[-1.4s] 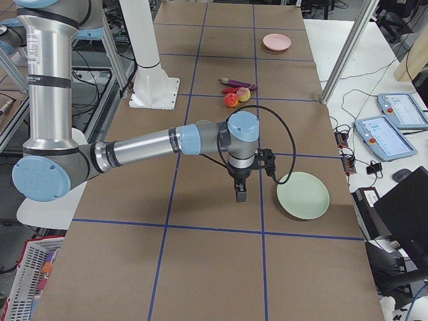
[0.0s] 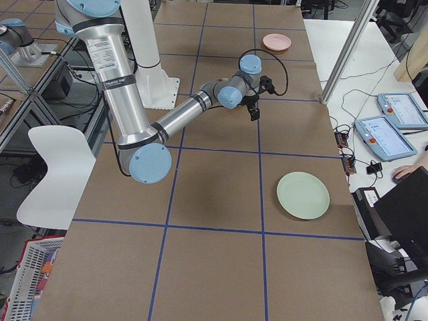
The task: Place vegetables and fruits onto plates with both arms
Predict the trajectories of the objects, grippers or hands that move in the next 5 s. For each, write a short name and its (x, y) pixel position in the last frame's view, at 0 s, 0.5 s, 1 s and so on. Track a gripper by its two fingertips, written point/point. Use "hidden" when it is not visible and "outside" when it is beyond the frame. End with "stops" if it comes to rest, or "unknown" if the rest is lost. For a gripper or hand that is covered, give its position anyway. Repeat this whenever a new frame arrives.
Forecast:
red pomegranate: hidden hidden hidden (233, 101) (242, 102) (260, 116) (279, 143) (288, 168) (295, 183) (299, 181) (304, 178)
robot's right gripper: (244, 107)/(253, 121) (236, 90)/(241, 101) (230, 93)/(235, 102) (227, 98)/(232, 105) (238, 96)/(245, 105) (266, 121)/(275, 131) (289, 164)/(299, 176) (293, 175)/(302, 191) (295, 145)/(302, 161) (272, 103)/(278, 116) (252, 83)/(257, 93)

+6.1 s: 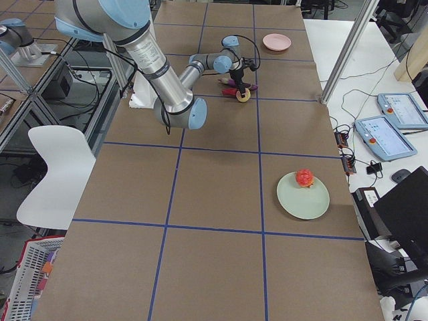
yellow-pink peach: (243, 94) (250, 94) (274, 124) (298, 155) (298, 167) (294, 176) (290, 186) stops
robot's left gripper: outside outside outside outside outside outside outside outside outside (256, 14)/(253, 18) (248, 45)/(246, 50)
robot's right gripper: (238, 90)/(243, 97) (245, 90)/(249, 97) (266, 103)/(271, 112) (294, 146)/(301, 159) (303, 181)/(308, 195) (297, 183)/(303, 200) (291, 178)/(297, 197) (265, 174)/(269, 195) (239, 185)/(240, 206) stops

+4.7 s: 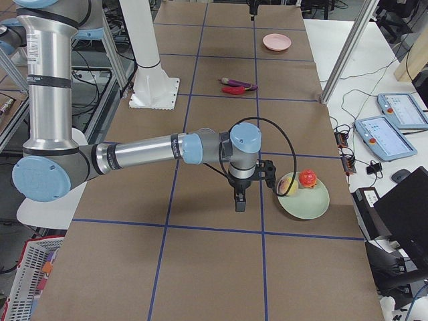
purple eggplant: (239, 84) (239, 84) (239, 84) (239, 84) (239, 84) (247, 76) (257, 66) (267, 56) (274, 49) (281, 41) (284, 39)
robot's left gripper: (254, 24)/(251, 29) (244, 54)/(242, 61) (234, 70)/(230, 77) (232, 76)/(228, 84) (231, 80)/(229, 84) (231, 80)/(228, 85) (236, 75)/(235, 78) (258, 53)/(257, 56) (274, 38)/(273, 41) (276, 33)/(274, 36) (278, 30)/(274, 37)

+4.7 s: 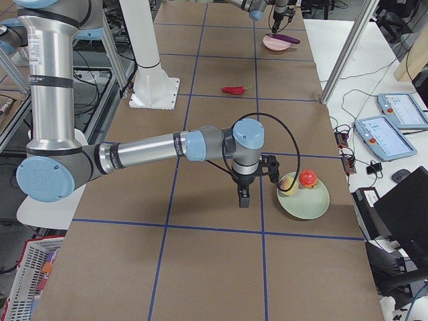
red chili pepper: (235, 90) (235, 90) (235, 90) (235, 90) (237, 88) (246, 78) (256, 69) (263, 60) (267, 53) (272, 45) (274, 43)
robot's left gripper: (277, 31)/(273, 37) (278, 32)/(275, 39) (266, 55)/(265, 62) (246, 80)/(246, 88) (237, 89)/(237, 95) (241, 88)/(241, 92) (257, 73)/(256, 76) (273, 49)/(272, 52) (278, 36)/(276, 40) (279, 31)/(276, 39) (273, 18)/(269, 24)

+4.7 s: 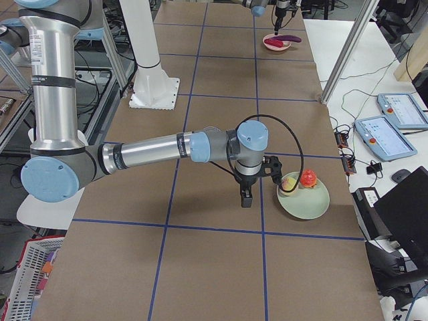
robot's left gripper: (279, 28)/(275, 36) (269, 11)/(266, 17) outside/(253, 2) outside outside outside stops

